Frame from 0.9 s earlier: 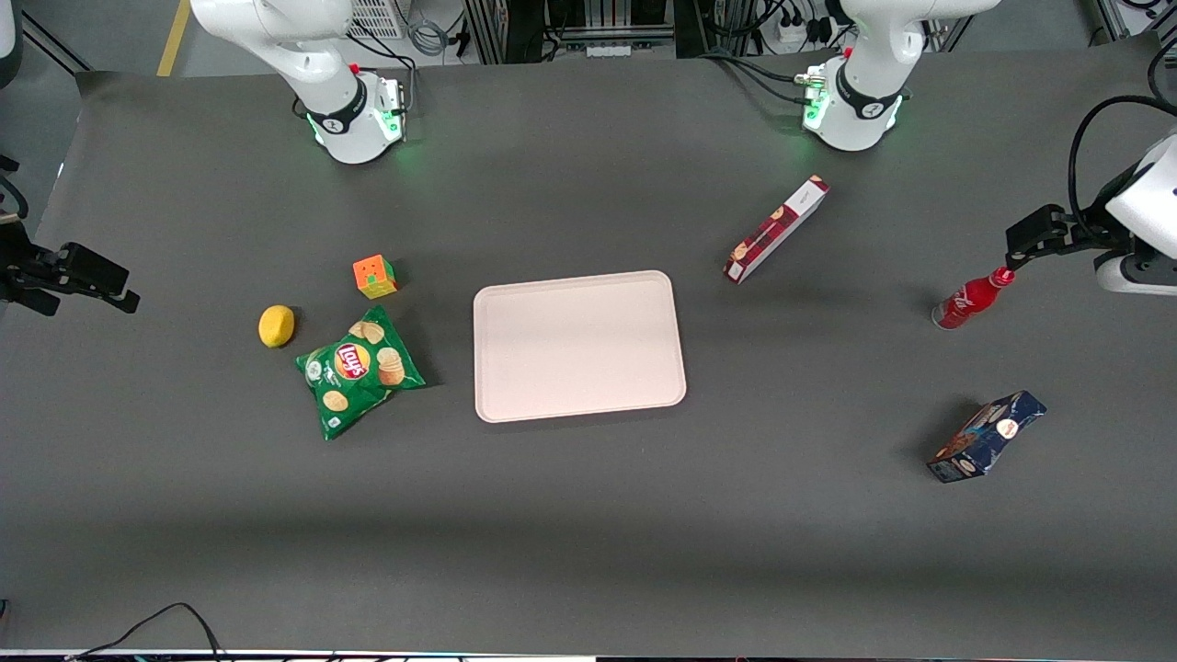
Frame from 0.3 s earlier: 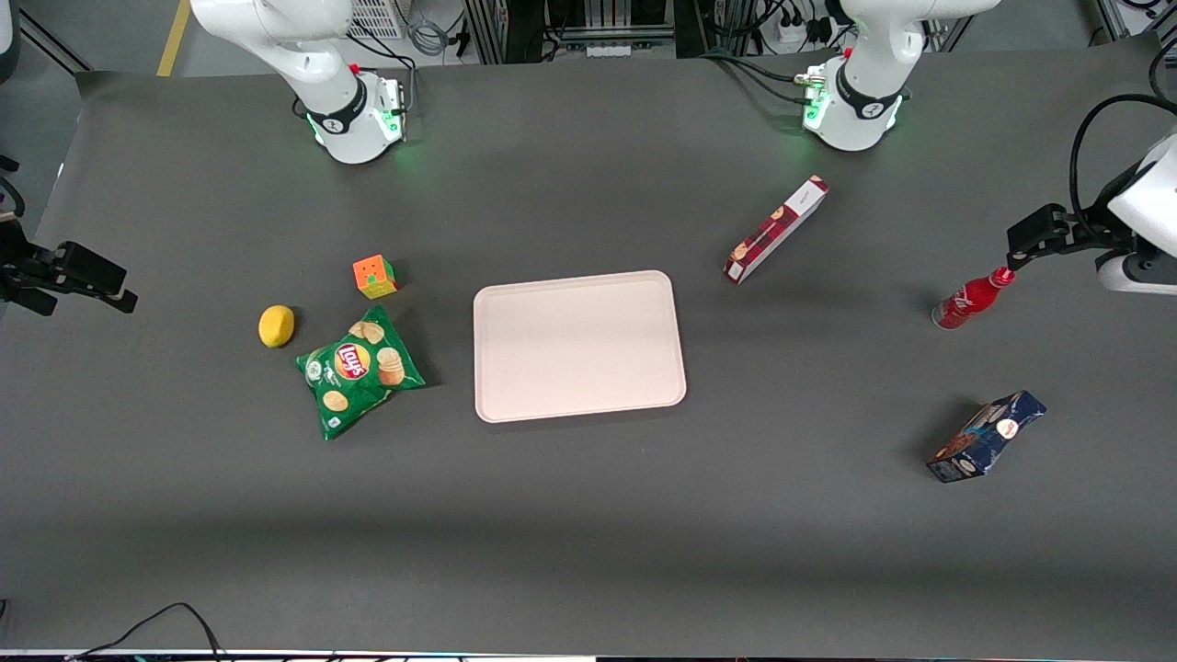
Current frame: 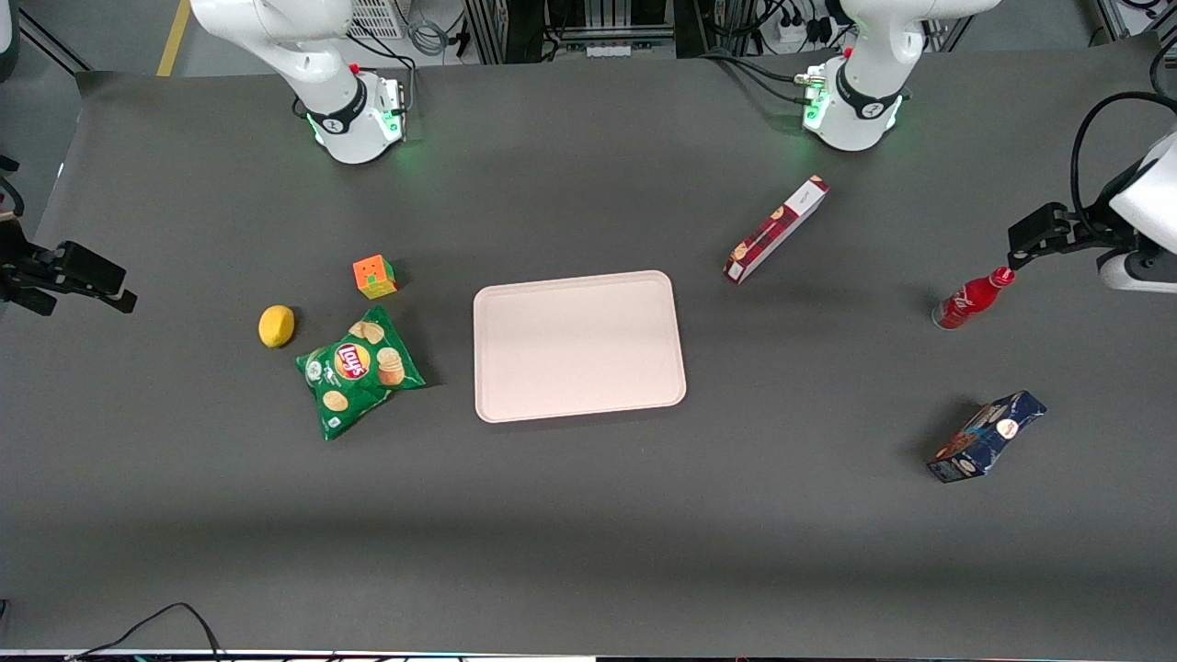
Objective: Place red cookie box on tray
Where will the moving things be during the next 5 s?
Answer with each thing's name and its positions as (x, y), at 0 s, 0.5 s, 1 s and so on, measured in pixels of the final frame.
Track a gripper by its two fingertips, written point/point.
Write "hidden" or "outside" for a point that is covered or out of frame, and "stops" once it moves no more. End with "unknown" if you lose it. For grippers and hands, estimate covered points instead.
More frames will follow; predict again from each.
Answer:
gripper: (1013, 263)/(1096, 268) (1004, 254)/(1086, 260) (891, 230)/(966, 243) (769, 242)/(827, 263) (761, 234)/(807, 257) (770, 229)/(811, 254) (760, 220)/(799, 247) (757, 217)/(793, 243) (766, 229)/(778, 238) stops

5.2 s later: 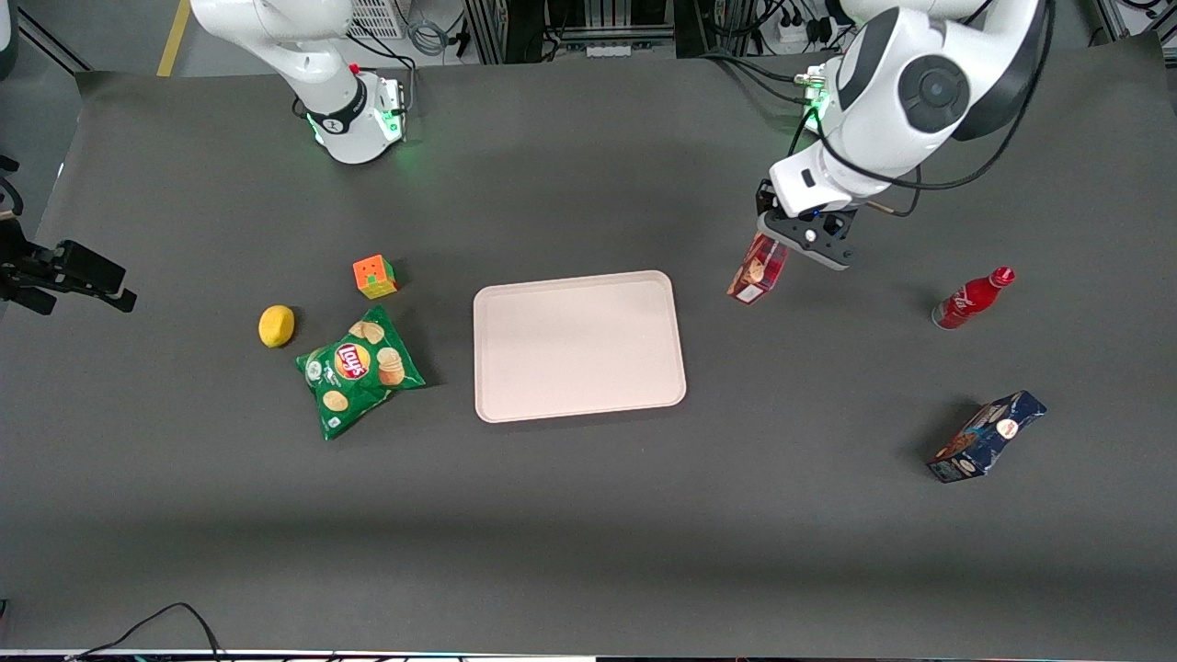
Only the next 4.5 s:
red cookie box: (774, 237) (766, 255) (711, 302) (669, 330) (661, 334) stops
gripper: (768, 230)/(785, 238) (758, 258)/(778, 263) (701, 307)/(721, 307) (659, 337)/(677, 335) (648, 338)/(665, 336) (647, 338)/(663, 336) (645, 337)/(669, 334) (634, 341)/(683, 334) (681, 360)/(737, 352) (823, 346)/(893, 340)

